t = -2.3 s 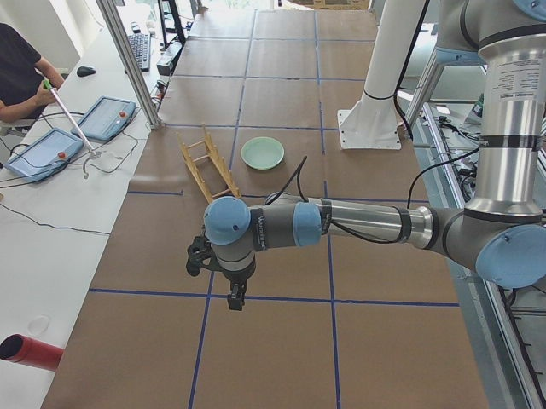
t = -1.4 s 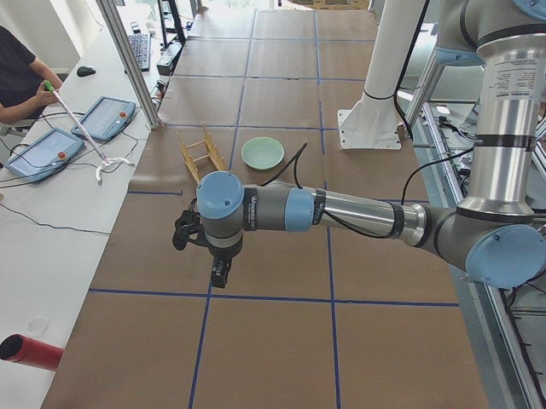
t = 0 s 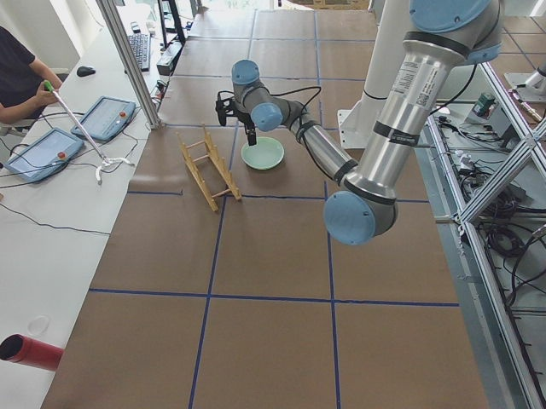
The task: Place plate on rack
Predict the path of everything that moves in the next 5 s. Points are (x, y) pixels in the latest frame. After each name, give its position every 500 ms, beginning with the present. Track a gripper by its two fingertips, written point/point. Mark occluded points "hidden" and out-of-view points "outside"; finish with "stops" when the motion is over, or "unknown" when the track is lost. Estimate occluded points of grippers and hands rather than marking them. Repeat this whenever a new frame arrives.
pale green plate: (263, 153) (263, 153) (263, 153) (263, 153) (263, 152) (258, 140) (252, 127) (238, 117) (214, 108) (190, 100) (179, 108)
robot's left gripper: (251, 146)/(247, 126) (257, 140)/(254, 126) (265, 141)/(262, 130) (261, 146)/(259, 136) (259, 147)/(258, 139) (258, 143)/(258, 143) (249, 123)/(249, 122) (236, 86)/(235, 86) (208, 73)/(208, 72) (193, 74)/(193, 73) (181, 85)/(181, 84)

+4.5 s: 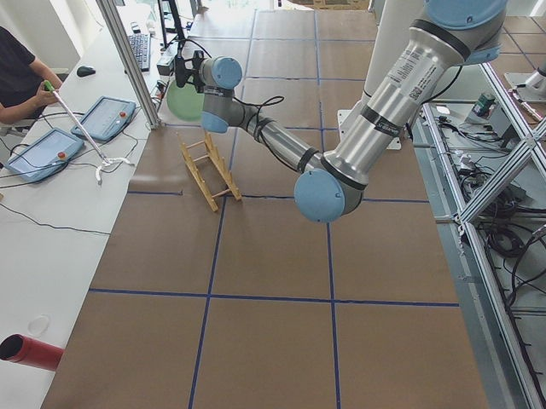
pale green plate: (189, 100) (179, 109) (177, 115) (181, 119) (185, 124) (186, 129) (188, 135) (191, 135) stops
robot's left gripper: (192, 74)/(192, 73) (181, 85)/(181, 84) (176, 91)/(176, 90) (182, 95)/(182, 95) (188, 101)/(188, 100) (190, 107)/(190, 107) (189, 112)/(189, 111) (188, 117)/(187, 102) (176, 126)/(175, 100) (170, 185)/(177, 159) (193, 274)/(204, 245)

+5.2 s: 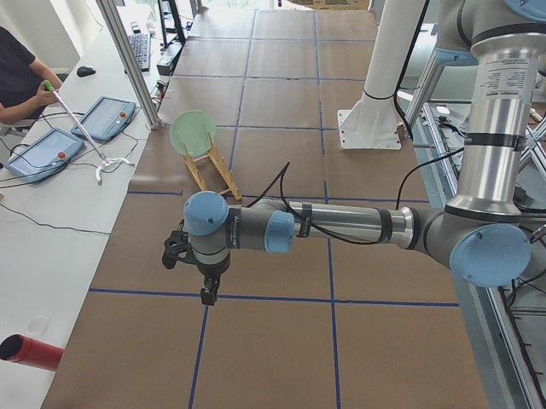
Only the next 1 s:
robot's left gripper: (212, 298)/(220, 267) (228, 304)/(233, 272) (229, 295)/(235, 263)

